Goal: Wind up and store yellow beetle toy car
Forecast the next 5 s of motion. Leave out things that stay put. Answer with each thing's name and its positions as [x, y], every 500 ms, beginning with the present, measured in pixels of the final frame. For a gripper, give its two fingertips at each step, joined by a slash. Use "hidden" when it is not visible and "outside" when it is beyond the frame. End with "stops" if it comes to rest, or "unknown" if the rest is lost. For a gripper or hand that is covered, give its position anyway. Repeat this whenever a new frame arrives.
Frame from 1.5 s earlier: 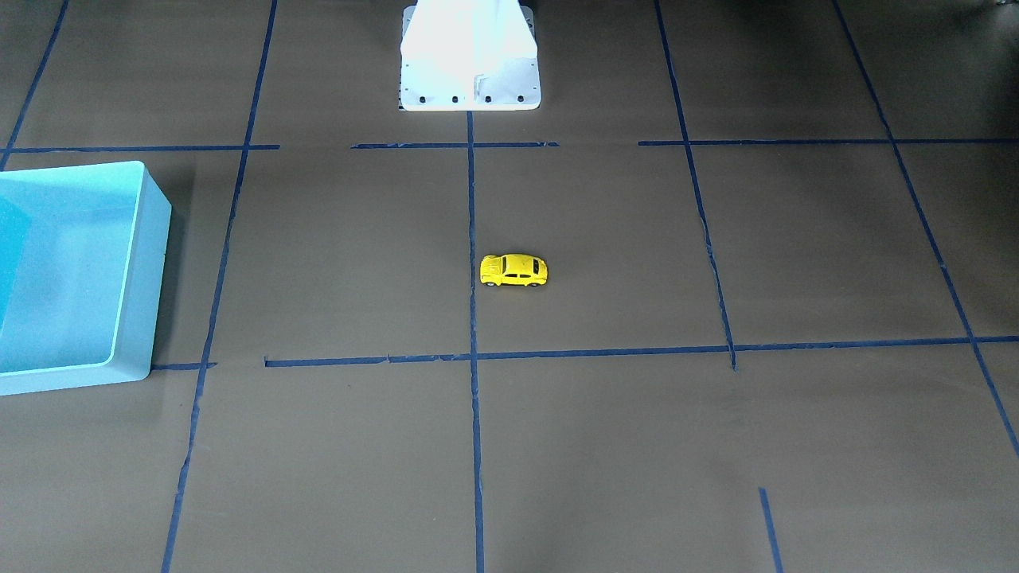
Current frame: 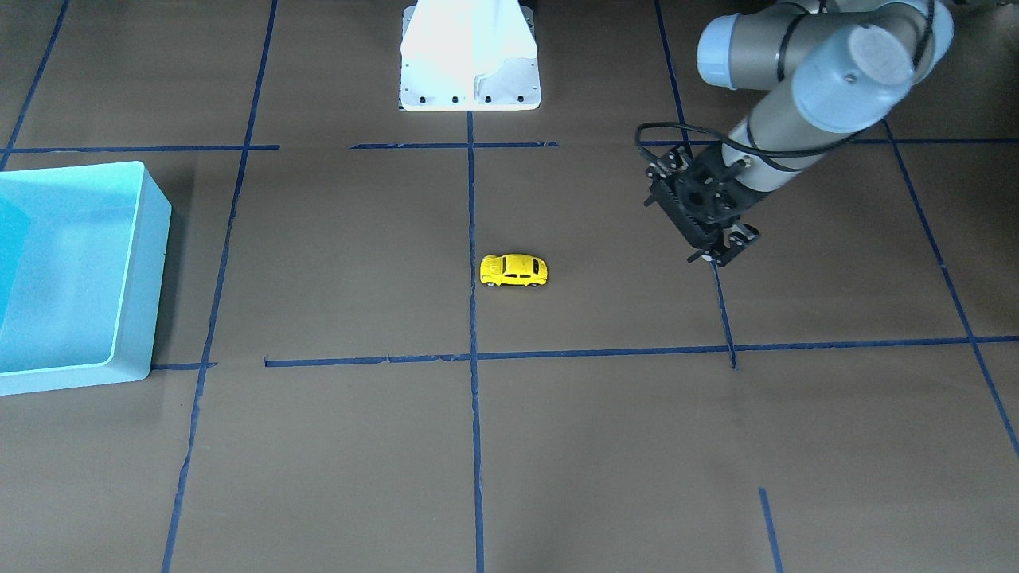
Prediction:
yellow beetle toy car: [514, 271] [514, 271] [514, 271] [514, 271] [514, 271] [514, 271] [514, 271] [510, 273] [505, 276] [498, 278] [487, 279]
robot's left gripper: [697, 257]/[656, 207] [549, 247]/[525, 195] [478, 272]/[474, 218] [474, 284]/[479, 234] [497, 290]/[500, 241] [509, 296]/[511, 248] [500, 291]/[503, 244] [496, 283]/[498, 256] [495, 288]/[497, 262] [466, 289]/[467, 262] [451, 289]/[452, 262]

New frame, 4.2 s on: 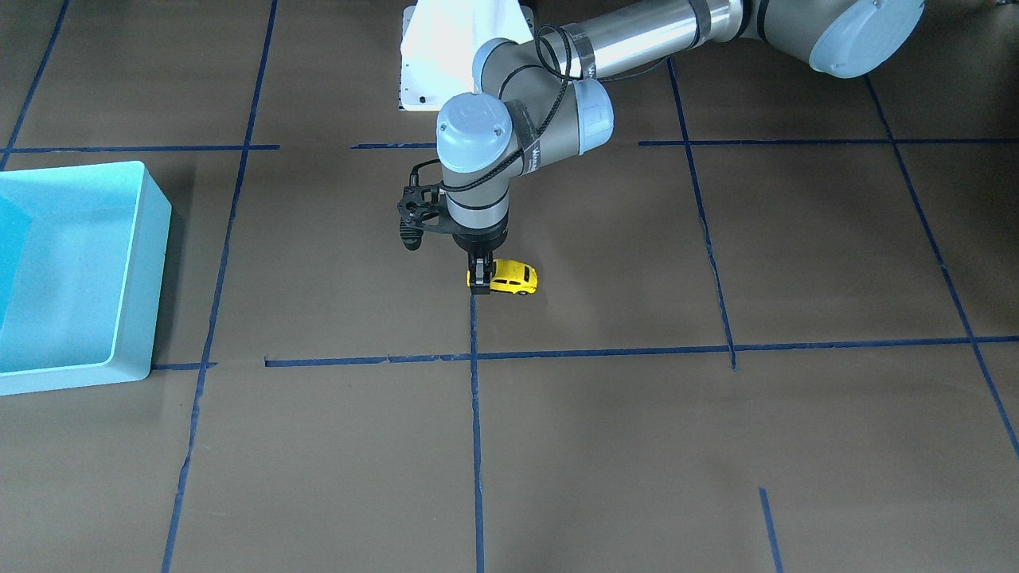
yellow beetle toy car: [503, 277] [493, 278] [482, 279] [473, 280] [469, 278] [466, 277] [465, 277] [466, 277] [472, 278] [479, 279] [486, 281]
robot's left gripper: [484, 290]/[485, 263] [455, 287]/[455, 260] [453, 292]/[453, 265] [457, 293]/[456, 266] [454, 290]/[453, 264] [447, 288]/[446, 262] [446, 288]/[445, 261] [448, 289]/[447, 263] [453, 291]/[453, 265] [459, 293]/[458, 267] [466, 296]/[465, 270]

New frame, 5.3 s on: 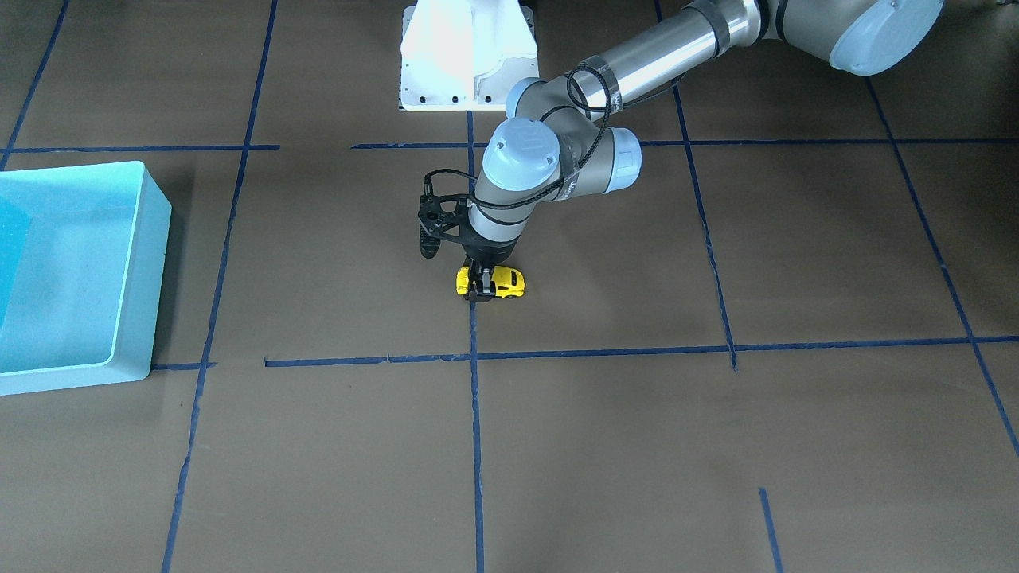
yellow beetle toy car: [490, 282] [507, 279] [523, 275] [542, 273] [526, 271] [488, 268] [431, 265] [311, 263] [215, 261] stops
robot's left gripper: [471, 297]/[470, 271] [484, 295]/[482, 270] [504, 290]/[502, 265] [522, 288]/[520, 262] [535, 285]/[533, 260] [537, 287]/[534, 254] [539, 291]/[535, 245] [543, 291]/[539, 245] [547, 292]/[542, 246] [609, 320]/[592, 270] [705, 339]/[672, 290]

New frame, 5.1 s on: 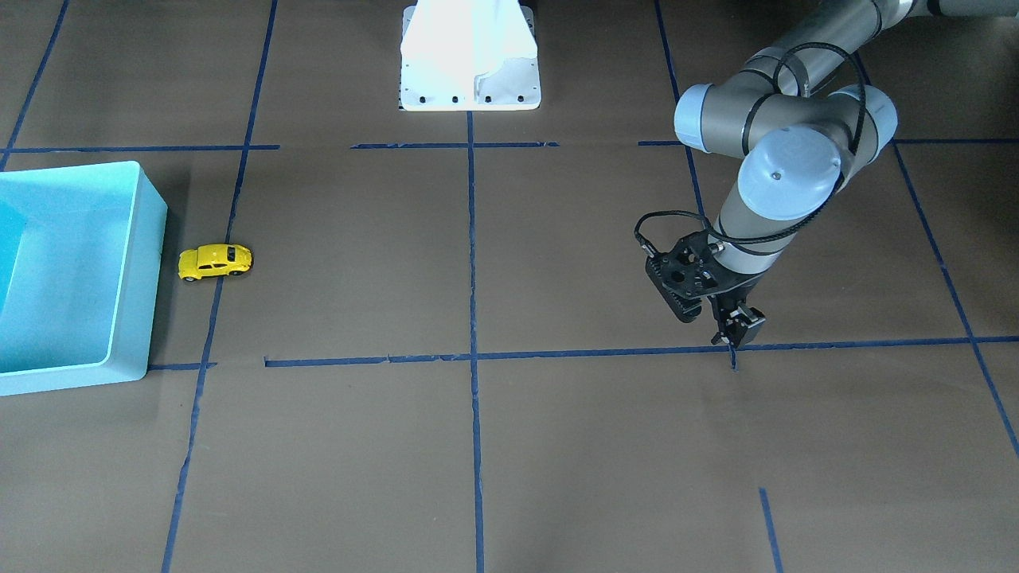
robot's left gripper: [717, 340]/[682, 291] [825, 349]/[774, 303] outside/[951, 287] outside outside outside outside stops
robot's right gripper: outside outside outside [66, 172]/[1, 218] [113, 163]/[68, 219] [166, 167]/[140, 221] [185, 210]/[167, 261] [201, 228]/[189, 277] [220, 223]/[212, 271] [228, 226]/[222, 273] [228, 228]/[222, 274]

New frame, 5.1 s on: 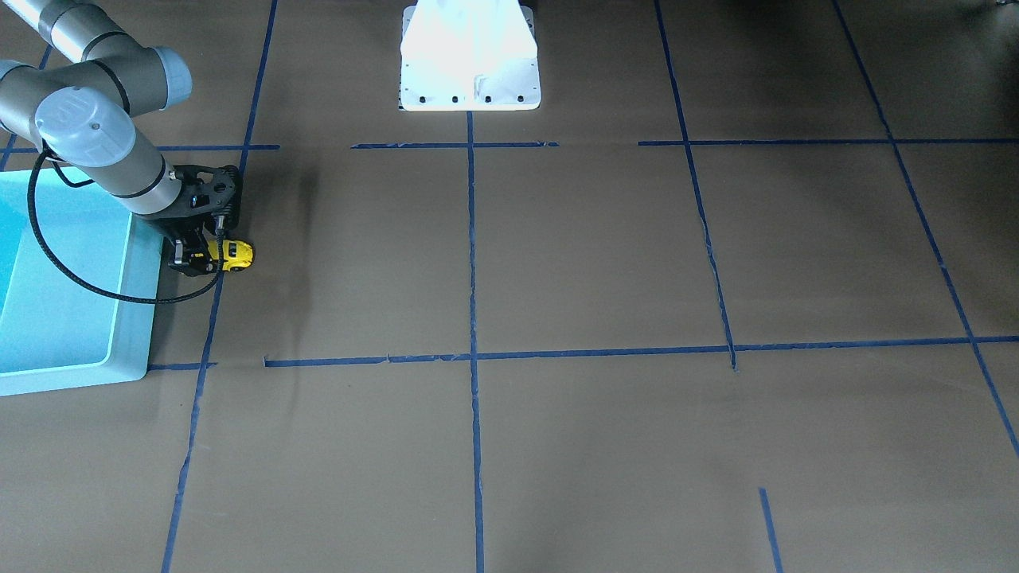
yellow beetle toy car: [217, 256] [186, 232] [156, 208] [94, 202] [39, 211] [61, 234] [83, 257] [92, 267] stops
robot's right gripper: [229, 231]/[224, 272] [232, 233]/[229, 256] [197, 190]/[190, 215] [88, 184]/[79, 209] [56, 208]/[47, 233] [81, 248]/[72, 272] [101, 252]/[93, 277] [101, 231]/[86, 281] [9, 202]/outside outside outside

